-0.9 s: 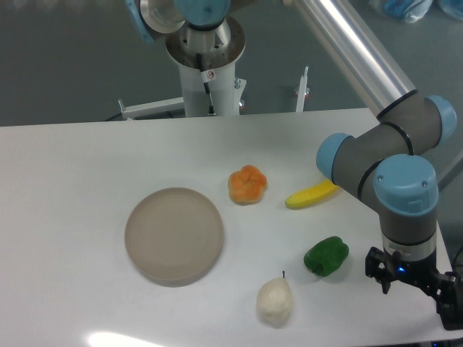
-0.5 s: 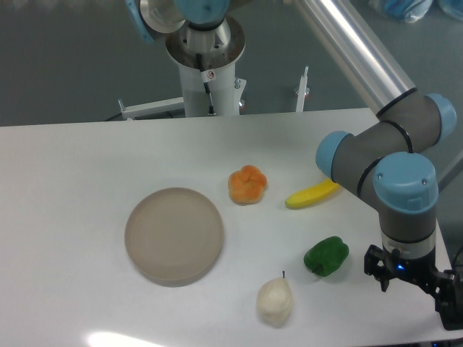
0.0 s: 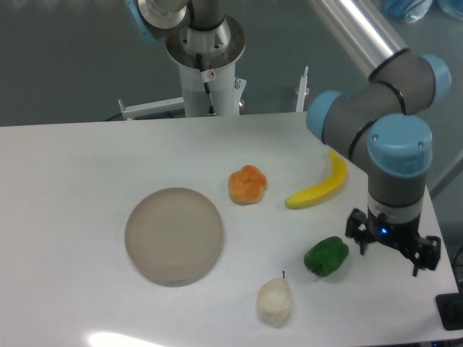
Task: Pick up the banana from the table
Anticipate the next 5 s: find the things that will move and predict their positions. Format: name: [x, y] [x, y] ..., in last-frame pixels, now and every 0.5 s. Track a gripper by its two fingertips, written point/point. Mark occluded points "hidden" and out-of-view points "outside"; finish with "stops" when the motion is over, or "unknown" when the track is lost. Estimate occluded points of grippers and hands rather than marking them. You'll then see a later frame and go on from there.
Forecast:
yellow banana: [323, 187] [323, 187] [323, 187] [323, 187] [323, 187] [323, 187] [321, 188] [322, 194] [332, 206] [341, 215] [347, 218]
gripper: [423, 280]/[374, 261] [383, 225]/[341, 202] [375, 188]/[341, 163] [354, 190]/[322, 169] [345, 192]/[314, 173] [341, 194]/[311, 175] [333, 192]/[318, 182] [334, 192]/[323, 184] [345, 205]/[334, 197] [359, 215]/[347, 207] [364, 218]/[351, 210]

